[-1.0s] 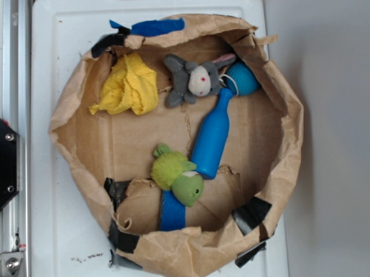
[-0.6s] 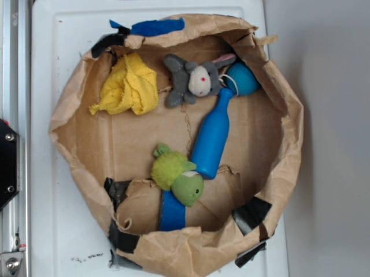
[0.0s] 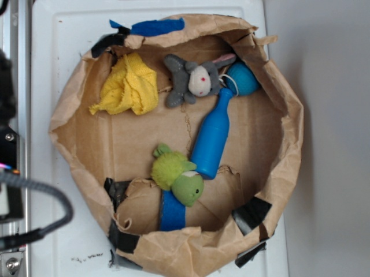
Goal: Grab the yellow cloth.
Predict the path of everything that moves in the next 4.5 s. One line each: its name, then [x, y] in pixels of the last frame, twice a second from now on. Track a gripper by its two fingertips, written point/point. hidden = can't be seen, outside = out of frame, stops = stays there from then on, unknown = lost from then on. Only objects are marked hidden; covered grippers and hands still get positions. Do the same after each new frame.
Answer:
yellow cloth: [128, 87] [128, 87] [128, 87] [128, 87] [128, 87] [128, 86] [128, 83] [128, 84] [127, 87] [124, 92]
black robot gripper: outside [61, 105]/[120, 113] [132, 89]/[192, 111] [131, 84]/[185, 107] [125, 79]/[176, 101] [113, 73]/[163, 94] [113, 69]/[152, 85] [117, 72]/[142, 82] [120, 76]/[133, 81] [113, 75]/[127, 80]

